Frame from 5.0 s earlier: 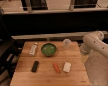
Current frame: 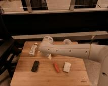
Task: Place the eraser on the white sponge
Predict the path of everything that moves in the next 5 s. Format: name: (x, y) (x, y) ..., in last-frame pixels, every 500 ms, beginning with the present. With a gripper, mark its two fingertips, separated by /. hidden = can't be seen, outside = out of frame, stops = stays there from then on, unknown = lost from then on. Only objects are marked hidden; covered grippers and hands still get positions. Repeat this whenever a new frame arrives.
robot's right gripper: (51, 60)/(40, 53) (49, 60)/(38, 55) (48, 60)/(37, 56) (47, 60)/(36, 57) (46, 60)/(35, 59) (45, 61)/(33, 60) (44, 61)/(33, 61) (44, 62)/(32, 62) (42, 65)/(30, 66) (42, 64)/(31, 65) (43, 64)/(32, 65)

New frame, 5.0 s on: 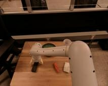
black eraser: (35, 67) (36, 67) (37, 67) (38, 67) (38, 67) (39, 67) (40, 67) (41, 67) (42, 67) (43, 67) (44, 67)
robot's right gripper: (43, 64)/(32, 65) (43, 64)/(32, 65) (43, 64)/(32, 65) (40, 64)/(36, 65) (38, 64)/(37, 64) (33, 66)/(31, 67) (34, 65)/(34, 65) (38, 65)/(34, 65) (41, 65)/(37, 65) (46, 65)/(39, 65) (48, 62)/(44, 62)

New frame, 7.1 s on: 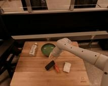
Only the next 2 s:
robot's right gripper: (56, 61)/(49, 59) (57, 62)/(47, 60) (57, 64)/(47, 61) (56, 65)/(48, 63) (53, 64)/(51, 64)

